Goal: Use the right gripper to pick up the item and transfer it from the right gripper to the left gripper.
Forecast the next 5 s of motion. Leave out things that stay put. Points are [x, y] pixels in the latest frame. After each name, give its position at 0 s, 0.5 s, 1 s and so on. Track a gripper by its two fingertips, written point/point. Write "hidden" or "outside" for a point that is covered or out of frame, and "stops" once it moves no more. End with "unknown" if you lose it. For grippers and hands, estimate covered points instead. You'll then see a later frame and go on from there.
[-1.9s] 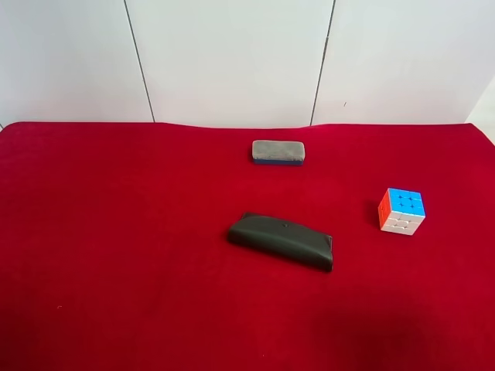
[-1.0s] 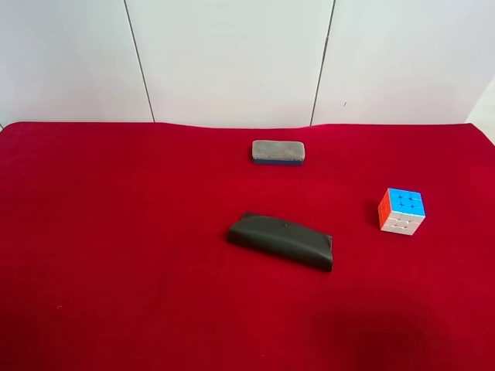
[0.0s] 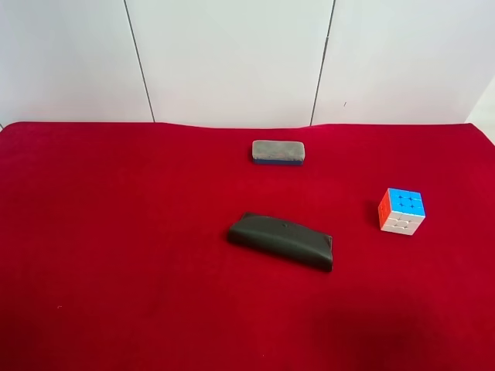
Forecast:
Rubik's cube: [401, 211] [401, 211] [401, 211] [401, 211] [401, 211] [401, 211] [401, 211] [401, 211] [399, 210] [411, 190] [399, 168]
right gripper: outside outside outside [427, 183]/[487, 187] [395, 191]/[468, 195] [379, 197]/[445, 201] [370, 209]/[433, 215] [370, 212]/[430, 219] [379, 213]/[421, 214] [390, 192]/[434, 193] [377, 171]/[423, 169]

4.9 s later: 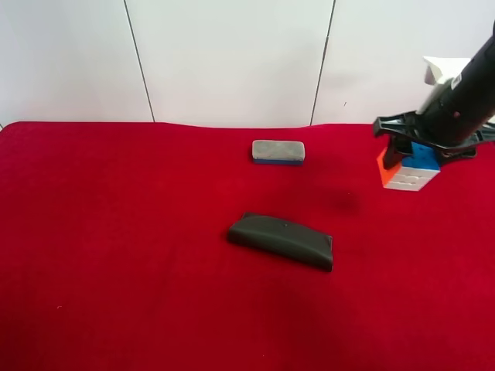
Rubik's cube: [408, 165] [350, 184] [298, 201] [284, 201] [271, 203] [256, 204] [237, 205] [219, 205] [203, 204] [190, 202] [178, 199]
left gripper: outside outside outside outside outside [62, 232]/[15, 277] [102, 215]/[58, 262] [141, 197]/[101, 247] [172, 186]/[134, 238] [196, 179]/[159, 234] [203, 176]/[166, 233]
right gripper: [386, 168]/[434, 168] [328, 189]/[367, 177] [282, 209]/[310, 189] [270, 214]/[295, 188] [258, 219]/[280, 188] [243, 224]/[264, 188] [224, 227]/[245, 187] [205, 230]/[226, 186] [189, 230]/[211, 184] [175, 228]/[198, 180] [164, 225]/[187, 176]

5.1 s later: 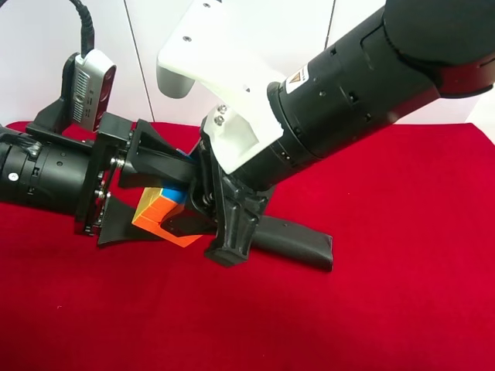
Rubik's cube: [176, 199] [181, 202] [179, 206] [179, 206] [179, 206] [179, 206] [179, 206] [179, 205] [173, 203] [155, 201] [79, 175]
left gripper: [203, 175]/[166, 233] [199, 184]/[173, 221] [202, 192]/[173, 222] [202, 192]/[173, 222] [202, 192]/[173, 222] [202, 192]/[173, 222] [202, 192]/[173, 222] [202, 192]/[173, 221] [195, 192]/[165, 218] [178, 196]/[142, 211] [107, 178]/[61, 173]
right gripper: [161, 225]/[185, 175] [161, 231]/[187, 173] [162, 246]/[192, 154] [237, 249]/[262, 149] [396, 275]/[410, 162] outside outside outside outside outside outside

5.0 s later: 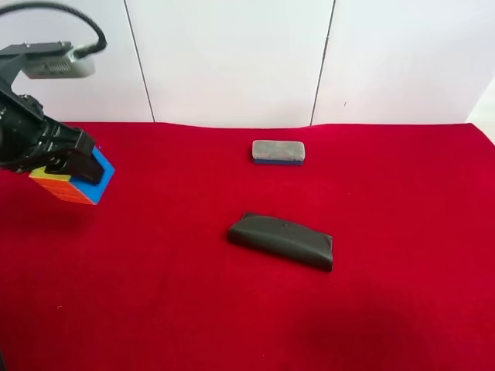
Rubik's cube: [73, 173] [85, 194] [103, 211] [111, 217] stops
left gripper: [101, 176]/[54, 170] [110, 195]/[68, 190] [125, 211]/[86, 205] [133, 218]/[83, 213] [121, 209]/[57, 203] outside outside outside outside outside outside

